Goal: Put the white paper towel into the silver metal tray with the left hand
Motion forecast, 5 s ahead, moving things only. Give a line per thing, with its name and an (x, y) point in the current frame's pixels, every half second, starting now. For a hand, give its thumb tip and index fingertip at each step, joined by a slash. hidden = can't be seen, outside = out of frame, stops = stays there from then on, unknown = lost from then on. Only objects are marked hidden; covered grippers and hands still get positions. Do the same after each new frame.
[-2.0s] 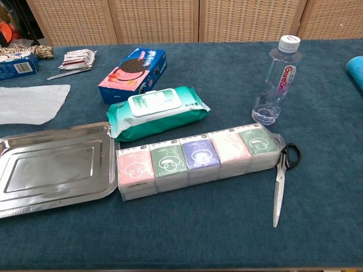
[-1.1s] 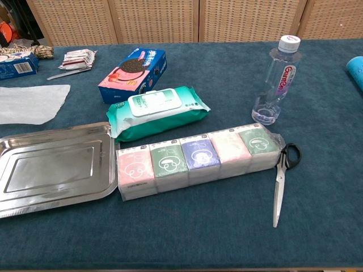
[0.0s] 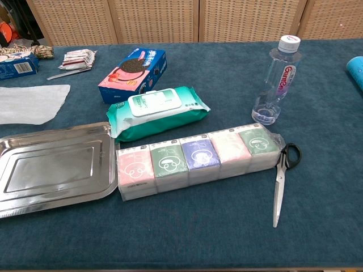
white paper towel: (20, 105) (20, 105) (20, 105) (20, 105) (20, 105) (20, 105) (20, 105) (20, 104) (20, 106) (20, 103) (27, 87)
left robot hand: outside outside outside outside (0, 119)/(2, 104) (0, 122)/(6, 109) (0, 124)/(8, 113) (0, 123)/(7, 116) (1, 120)/(4, 119) (0, 111)/(3, 109) (5, 80)/(7, 78)

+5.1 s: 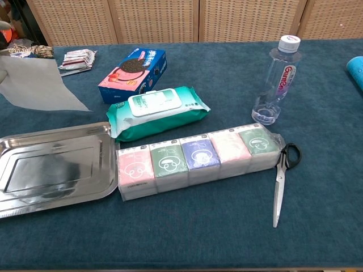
white paper towel: (28, 83) (40, 89) (41, 107) (44, 125) (51, 148) (54, 160) (50, 163) stops
left robot hand: (6, 73)/(8, 71) (16, 70)/(19, 70) (16, 98)/(20, 97) (22, 126)/(26, 124) (33, 150)/(36, 149) (36, 165)/(39, 164) (44, 186)/(42, 161) (53, 169)/(49, 146) (53, 150)/(49, 138) (45, 176)/(48, 163) (37, 195)/(45, 181)

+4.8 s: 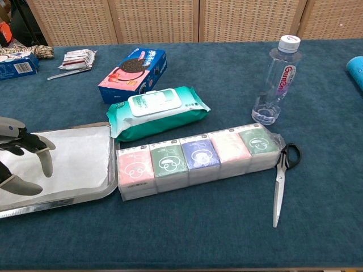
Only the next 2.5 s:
left robot hand: (41, 190)/(48, 176) (32, 203)/(40, 188) (34, 211)/(42, 195) (37, 212)/(46, 197) (46, 173)/(55, 160) (20, 104)/(26, 88)

